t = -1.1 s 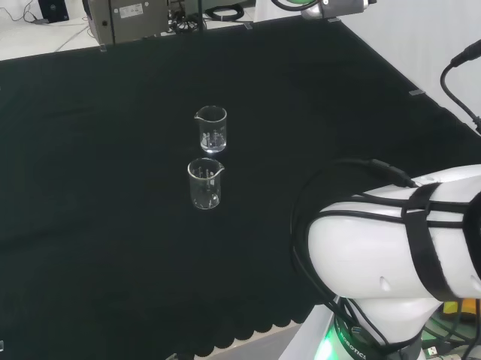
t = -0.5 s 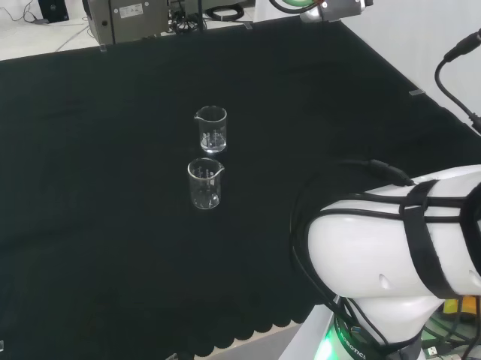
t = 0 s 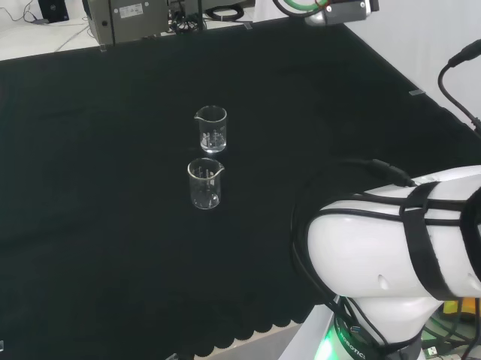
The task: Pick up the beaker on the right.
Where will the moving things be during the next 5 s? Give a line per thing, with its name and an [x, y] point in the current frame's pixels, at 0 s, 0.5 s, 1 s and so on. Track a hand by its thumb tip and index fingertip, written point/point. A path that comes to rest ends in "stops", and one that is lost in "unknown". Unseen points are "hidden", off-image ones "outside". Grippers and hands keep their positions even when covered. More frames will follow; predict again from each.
white and black robot hand: outside outside outside [262, 77]/[268, 47] [261, 75]/[267, 45] [247, 86]/[251, 57] [226, 109]/[226, 81] [217, 123]/[216, 90] [217, 125]/[214, 92] [212, 129]/[209, 95] [211, 131]/[210, 95]

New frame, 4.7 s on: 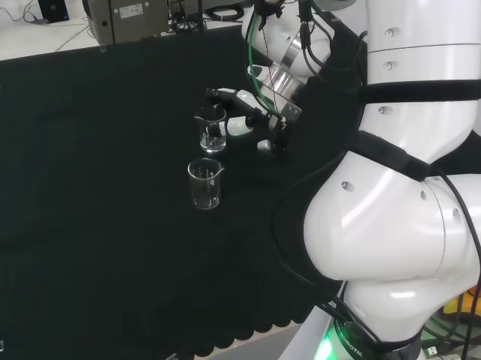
glass beaker with clear liquid: [212, 130] [212, 130] [212, 130] [212, 130] [212, 130] [211, 129] [211, 129] [210, 129] [211, 129] [216, 121] [219, 106]
white and black robot hand: [210, 130]/[207, 95] [212, 132]/[212, 95] [211, 136]/[213, 101] [210, 135]/[212, 101] [209, 134]/[211, 101] [207, 133]/[209, 100] [205, 133]/[202, 107] [203, 135]/[198, 114] [203, 137]/[201, 115] [205, 130]/[210, 106] [210, 117]/[209, 90]

